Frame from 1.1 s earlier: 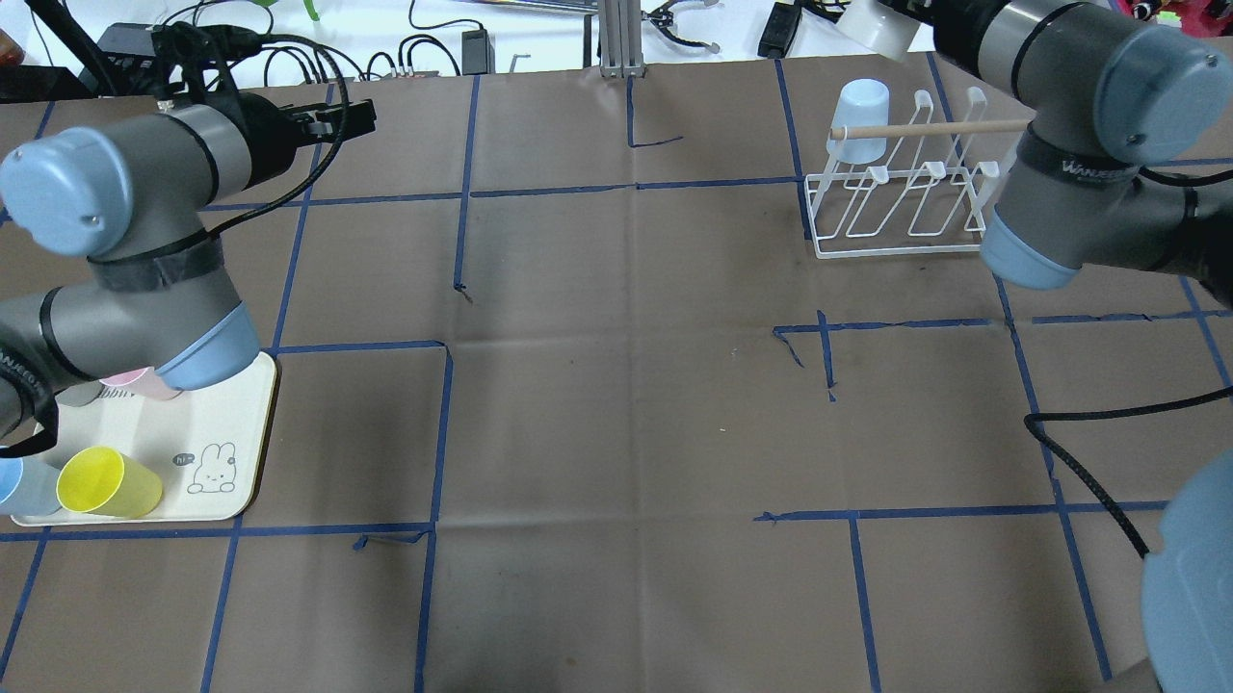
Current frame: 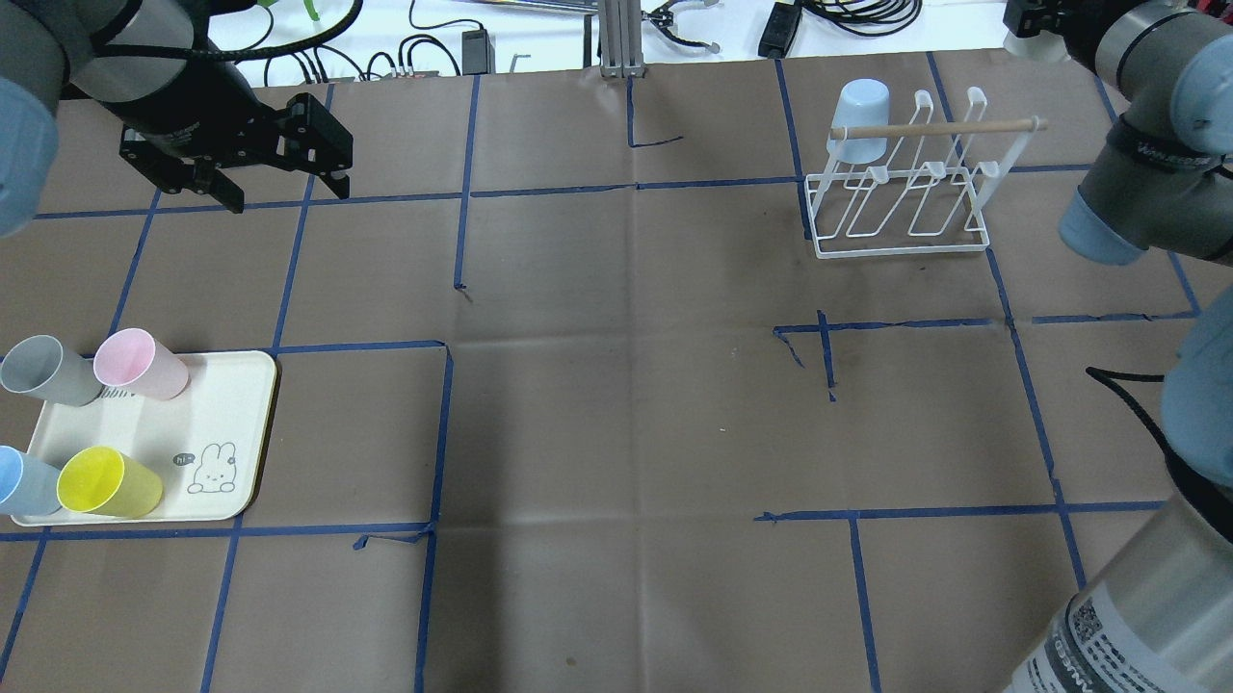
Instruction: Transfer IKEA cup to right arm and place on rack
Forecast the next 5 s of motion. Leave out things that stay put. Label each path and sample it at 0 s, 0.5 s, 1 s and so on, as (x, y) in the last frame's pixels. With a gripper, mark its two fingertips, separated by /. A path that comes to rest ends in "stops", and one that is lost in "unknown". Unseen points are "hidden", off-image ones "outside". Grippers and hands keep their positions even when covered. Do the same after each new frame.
white cup: (1036, 33) (1019, 40) (1001, 48) (972, 93) (958, 121) (958, 121) (958, 121) (958, 121) hidden hidden hidden
robot's right gripper: outside (1004, 1)/outside (973, 26)/(1028, 20) (959, 52)/(1013, 47) (951, 55)/(1026, 49) (948, 8)/outside outside (847, 85)/(927, 82) (821, 221)/(904, 218) (829, 274)/(926, 273) (837, 279)/(937, 278)

